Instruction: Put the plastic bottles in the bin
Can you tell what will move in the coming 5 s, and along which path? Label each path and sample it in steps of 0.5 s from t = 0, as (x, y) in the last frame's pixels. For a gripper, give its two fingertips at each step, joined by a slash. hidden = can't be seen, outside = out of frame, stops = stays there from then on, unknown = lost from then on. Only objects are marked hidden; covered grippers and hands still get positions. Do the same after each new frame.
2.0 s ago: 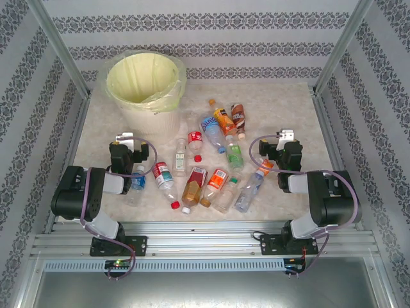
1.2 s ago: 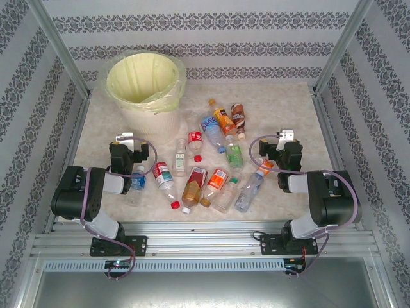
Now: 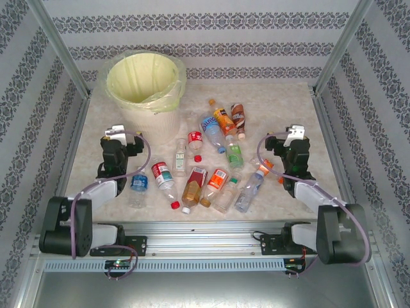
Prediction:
clear bottle with orange label and orange cap: (267, 168) (267, 168) (267, 168) (267, 168) (267, 168) (267, 170) (267, 169) (267, 169) (267, 166) (267, 156) (257, 136)
robot's left gripper: (113, 136)/(136, 133) (143, 134)/(166, 137) (180, 133)/(197, 143) (200, 128)/(213, 141) (209, 135)/(220, 150) (207, 138)/(218, 153) (208, 138)/(219, 154) (210, 139)/(220, 156) (208, 138)/(220, 155) (206, 137)/(220, 151) (208, 138)/(224, 148)
robot's right gripper: (273, 133)/(296, 136) (274, 130)/(296, 138) (264, 153)/(286, 161) (261, 164)/(283, 170) (260, 169)/(282, 175) (257, 165)/(279, 168) (256, 159)/(278, 163) (258, 165)/(279, 169) (259, 161)/(275, 164) (264, 150)/(276, 152) (253, 126)/(263, 130)

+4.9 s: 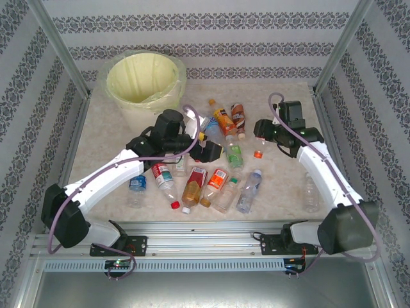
clear bottle with orange label and orange cap: (261, 137) (239, 131) (220, 127) (218, 129) (217, 133) (217, 133) (215, 128) (186, 85) (159, 66) (150, 82) hidden
robot's left gripper: (207, 138)/(223, 149) (210, 139)/(226, 147) (215, 139)/(228, 146) (216, 139)/(225, 144) (215, 138)/(223, 142) (216, 139)/(223, 142) (213, 134)/(221, 138) (186, 89)/(197, 93) (149, 68)/(161, 68) (143, 84)/(154, 84) (143, 92)/(158, 91)
robot's right gripper: (258, 128)/(269, 131) (232, 120)/(241, 124) (217, 121)/(224, 125) (214, 122)/(222, 126) (213, 127)/(220, 130) (214, 121)/(228, 129) (238, 128)/(252, 133) (247, 142)/(263, 142) (246, 148)/(263, 148) (246, 154)/(263, 155) (246, 157)/(265, 160)

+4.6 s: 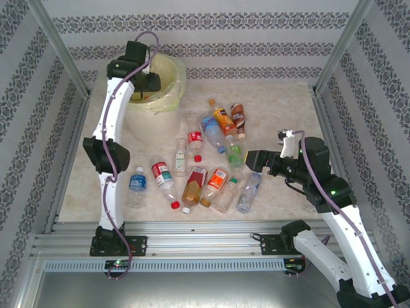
blue-tinted bottle with white cap: (249, 191) (249, 191) (249, 191) (249, 191) (249, 191) (249, 191) (249, 191) (250, 182) (249, 166) (242, 155) (235, 144)
robot's left gripper: (144, 87)/(155, 86) (142, 92)/(159, 90) (132, 74)/(156, 71) (152, 91)/(174, 93) (193, 124)/(210, 137) (208, 142)/(222, 156) (211, 145)/(225, 159) (211, 145)/(225, 159) (215, 150)/(229, 162) (224, 152)/(235, 162) (227, 154)/(236, 161)
robot's right gripper: (246, 155)/(264, 156) (247, 158)/(266, 163) (252, 167)/(272, 174) (252, 174)/(271, 182) (250, 175)/(267, 184) (247, 177)/(263, 186) (246, 176)/(258, 184) (249, 172)/(258, 178) (250, 141)/(259, 146) (240, 131)/(249, 135) (233, 127)/(242, 131)

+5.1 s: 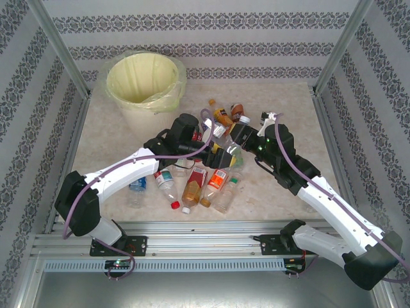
blue-tinted bottle with white cap: (233, 142) (229, 135) (225, 129) (221, 123) (201, 81) (165, 58) hidden hidden hidden hidden hidden
robot's left gripper: (227, 154)/(235, 161) (228, 155)/(234, 160) (226, 154)/(231, 158) (215, 137)/(224, 143) (191, 97)/(205, 104) (156, 74)/(171, 79) (142, 80)/(156, 83) (145, 93)/(159, 96) (141, 90)/(162, 92) (130, 74)/(156, 76) (188, 112)/(207, 122)
robot's right gripper: (233, 127)/(242, 131) (232, 127)/(242, 132) (239, 138)/(253, 143) (252, 157)/(269, 155) (259, 162)/(281, 162) (261, 166)/(285, 167) (259, 166)/(283, 168) (261, 167)/(284, 169) (264, 169)/(286, 175) (275, 168)/(298, 180) (294, 166)/(315, 182)

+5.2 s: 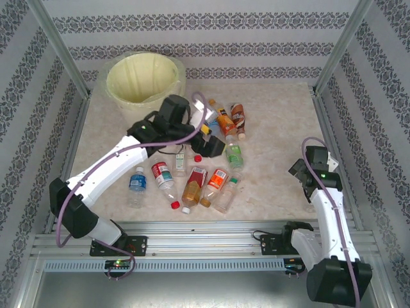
clear unlabelled bottle with white cap: (310, 193) (308, 191) (306, 189) (304, 185) (302, 182) (301, 182) (303, 175) (289, 159) (262, 146) (243, 141) (240, 141)
robot's left gripper: (212, 132)/(226, 146) (225, 149)/(237, 165) (225, 150)/(237, 165) (224, 149)/(237, 165) (224, 149)/(237, 165) (224, 150)/(237, 165) (224, 151)/(237, 166) (228, 152)/(241, 164) (230, 152)/(243, 161) (232, 153)/(243, 161) (233, 154)/(244, 160)
robot's right gripper: (300, 170)/(320, 187) (301, 174)/(320, 191) (294, 176)/(311, 192) (290, 175)/(305, 191) (290, 174)/(306, 192) (295, 174)/(308, 193) (299, 174)/(308, 187) (285, 146)/(293, 156) (251, 139)/(260, 147) (239, 132)/(248, 139) (234, 132)/(244, 140)

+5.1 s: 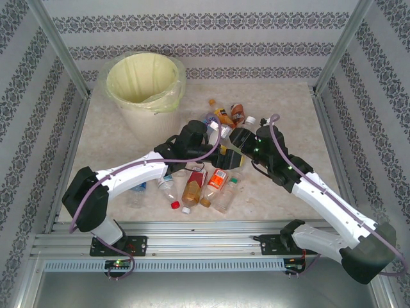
clear unlabelled bottle with white cap: (238, 141) (238, 142) (236, 138) (221, 105) (213, 86) hidden hidden hidden hidden hidden hidden
robot's left gripper: (233, 154)/(244, 160) (234, 154)/(242, 159) (231, 151)/(239, 155) (223, 129)/(233, 136) (184, 81)/(200, 88) (142, 77)/(158, 79) (136, 87)/(152, 87) (136, 90)/(155, 89) (132, 83)/(154, 83) (174, 108)/(195, 119) (201, 138)/(216, 151)
robot's right gripper: (233, 133)/(243, 140) (232, 132)/(243, 141) (248, 130)/(259, 143) (254, 148)/(270, 152) (253, 153)/(272, 155) (254, 156)/(274, 159) (254, 159)/(274, 162) (253, 159)/(274, 163) (253, 161)/(273, 165) (247, 159)/(267, 163) (232, 154)/(253, 152)

